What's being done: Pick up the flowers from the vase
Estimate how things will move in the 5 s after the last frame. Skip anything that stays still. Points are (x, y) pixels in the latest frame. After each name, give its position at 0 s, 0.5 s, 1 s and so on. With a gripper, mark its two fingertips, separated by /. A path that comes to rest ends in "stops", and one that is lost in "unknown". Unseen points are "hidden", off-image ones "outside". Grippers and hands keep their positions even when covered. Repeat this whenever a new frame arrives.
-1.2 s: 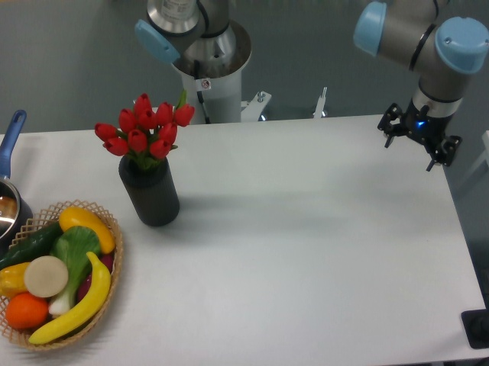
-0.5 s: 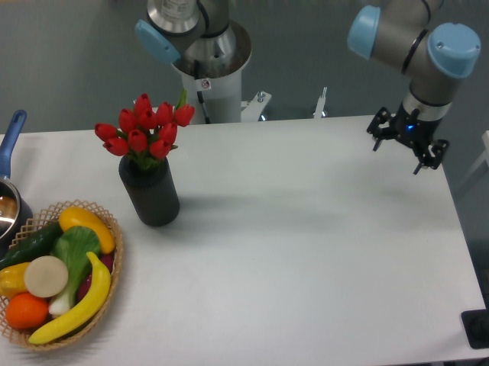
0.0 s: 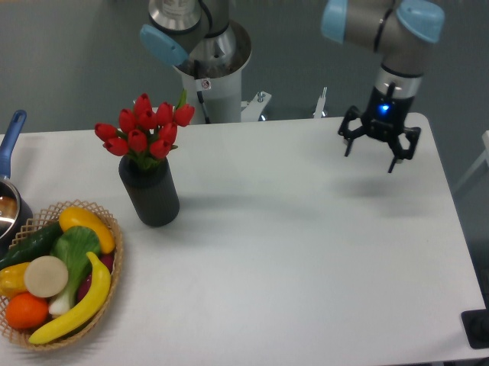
gripper: (391, 168)/(350, 154) (334, 178)/(293, 162) (270, 166)/(231, 146) (215, 171)/(181, 145) (199, 160)/(167, 135) (180, 159)/(150, 132) (169, 164)/(141, 135) (160, 166)/(134, 136) (140, 156)/(140, 156) (142, 150)/(142, 150) (149, 145)/(149, 145)

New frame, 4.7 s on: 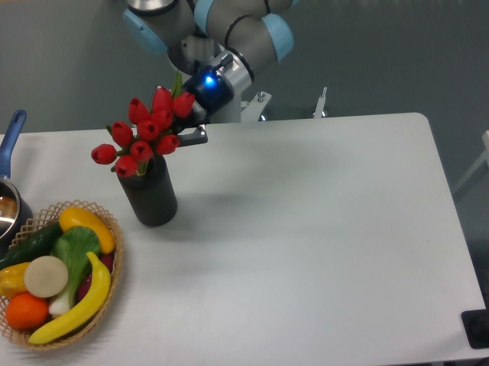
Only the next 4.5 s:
red tulip bouquet: (146, 136) (157, 132) (169, 125) (182, 109) (200, 96) (231, 88) (278, 111) (346, 170) (380, 197) (387, 202)
gripper: (142, 146)/(142, 146) (155, 145)/(155, 145) (158, 135)/(158, 135) (164, 119)/(164, 119) (176, 111)/(176, 111) (205, 96)/(205, 96) (252, 127)/(252, 127) (346, 180)/(346, 180) (367, 193)/(367, 193) (381, 193)/(379, 192)

